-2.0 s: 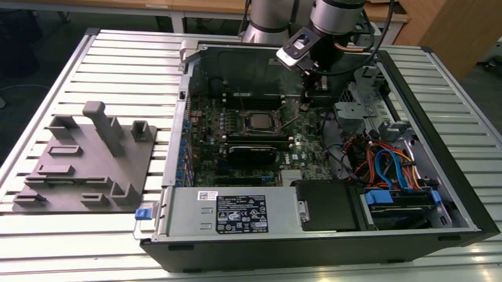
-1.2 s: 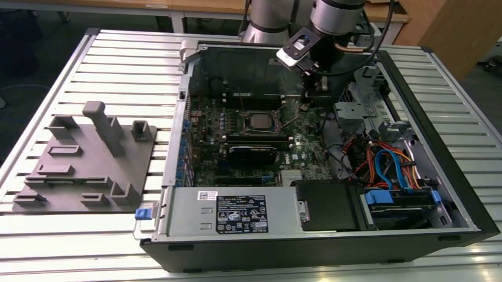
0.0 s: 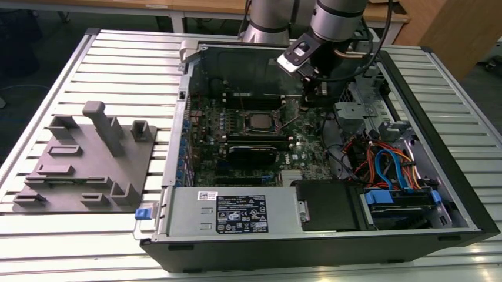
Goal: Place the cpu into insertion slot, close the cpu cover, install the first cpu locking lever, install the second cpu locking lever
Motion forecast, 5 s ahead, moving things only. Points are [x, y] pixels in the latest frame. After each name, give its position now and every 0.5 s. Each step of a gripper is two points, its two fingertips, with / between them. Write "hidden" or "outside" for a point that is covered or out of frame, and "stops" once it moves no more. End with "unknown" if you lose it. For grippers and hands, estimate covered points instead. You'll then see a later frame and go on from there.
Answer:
gripper: [303, 110]/[303, 110] [302, 111]/[302, 111] [301, 111]/[301, 111] [299, 111]/[299, 111] [297, 111]/[297, 111] [295, 111]/[295, 111] [295, 111]/[295, 111] [295, 111]/[295, 111] [290, 112]/[290, 112] stops

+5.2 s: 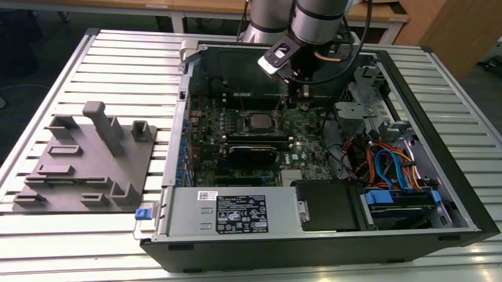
gripper: [288, 112]/[288, 112] [288, 112]/[288, 112] [287, 112]/[287, 112] [286, 112]/[286, 112] [284, 112]/[284, 112] [282, 112]/[282, 112] [281, 112]/[281, 112] [281, 112]/[281, 112] [278, 112]/[278, 112] stops

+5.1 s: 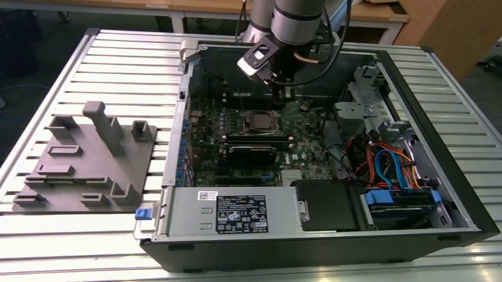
gripper: [274, 113]/[273, 113] [271, 114]/[271, 114] [267, 115]/[267, 115] [266, 115]/[266, 115] [266, 115]/[266, 115] [266, 115]/[266, 115] [266, 115]/[265, 115] [264, 118]/[264, 118] [260, 119]/[260, 119] stops

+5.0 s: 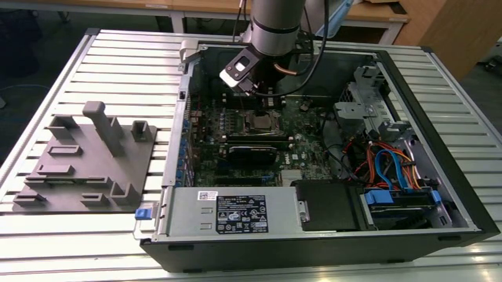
gripper: [259, 119]/[259, 119] [258, 119]/[258, 119] [256, 119]/[256, 119] [253, 120]/[253, 120] [252, 122]/[252, 122] stops

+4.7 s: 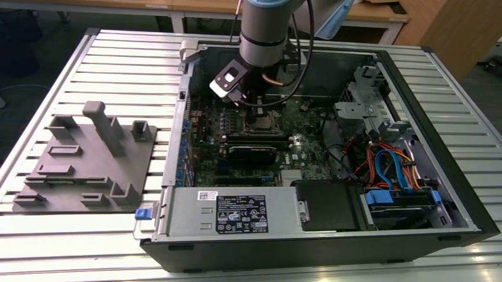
gripper: [250, 125]/[250, 125] [250, 124]/[250, 124] [249, 125]/[249, 125] [249, 125]/[249, 125] [249, 125]/[249, 125] [249, 124]/[249, 124] [250, 124]/[250, 123] [251, 124]/[251, 124] [255, 124]/[255, 124] [258, 124]/[258, 124] [260, 124]/[260, 124]

